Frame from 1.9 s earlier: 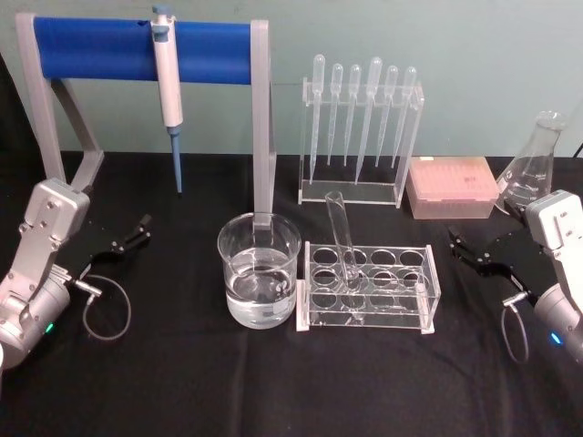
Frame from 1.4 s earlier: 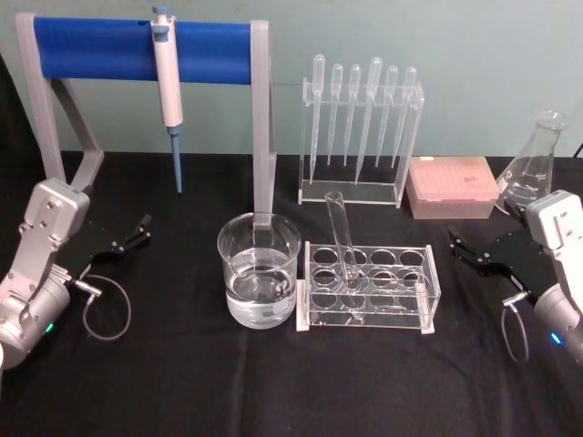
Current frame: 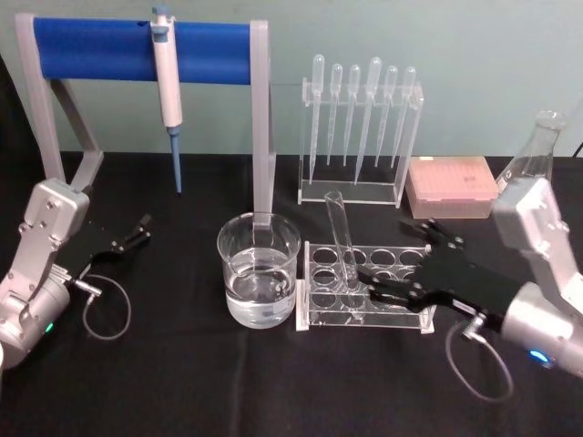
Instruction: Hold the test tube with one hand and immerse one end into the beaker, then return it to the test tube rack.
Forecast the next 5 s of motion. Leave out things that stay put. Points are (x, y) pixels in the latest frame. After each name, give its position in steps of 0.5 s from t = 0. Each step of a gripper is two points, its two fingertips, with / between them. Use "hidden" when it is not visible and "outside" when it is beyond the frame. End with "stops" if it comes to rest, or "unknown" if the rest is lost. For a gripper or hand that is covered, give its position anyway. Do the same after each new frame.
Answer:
glass test tube: (346, 257) (346, 257) (346, 257) (348, 247) (358, 211) (363, 192) stops
robot's right gripper: (367, 277)/(408, 231) (329, 260)/(364, 217) (323, 250)/(347, 222) (331, 240)/(340, 230) (349, 188)/(360, 179) (351, 176)/(362, 167) stops

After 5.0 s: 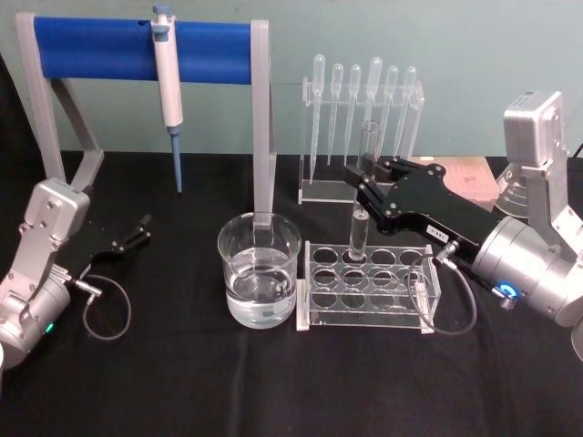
glass test tube: (363, 191) (363, 191) (363, 191) (363, 191) (363, 191) (363, 191) (328, 165) (277, 167) (257, 206) (258, 232) (263, 240)
robot's right gripper: (351, 176)/(362, 167) (351, 176)/(362, 167) (351, 176)/(362, 167) (351, 176)/(362, 167) (351, 176)/(362, 167) (351, 176)/(362, 167) (322, 147)/(333, 137) (250, 144)/(261, 133) (241, 191)/(252, 180) (243, 218)/(253, 208) (250, 226)/(260, 217)

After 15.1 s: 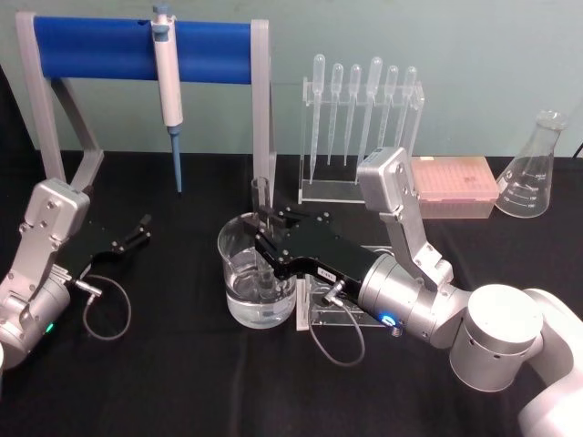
glass test tube: (264, 241) (264, 241) (264, 241) (263, 235) (263, 226) (274, 178) (328, 166) (358, 196) (353, 215) (349, 231) (350, 251)
robot's right gripper: (250, 227)/(260, 218) (250, 227)/(260, 218) (250, 227)/(260, 218) (250, 227)/(260, 218) (249, 225)/(260, 215) (248, 164)/(259, 153) (326, 137)/(338, 126) (347, 186)/(358, 176) (341, 203)/(352, 193) (334, 215)/(344, 206) (336, 236)/(347, 227)

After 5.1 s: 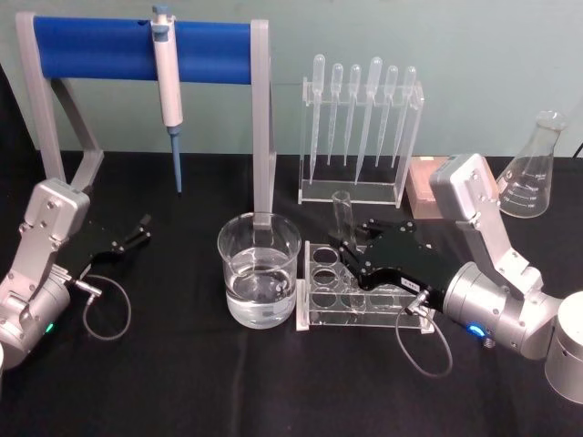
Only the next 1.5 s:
robot's right gripper: (335, 240)/(345, 231) (348, 261)/(373, 237) (447, 249)/(500, 221) (491, 250)/(549, 232)

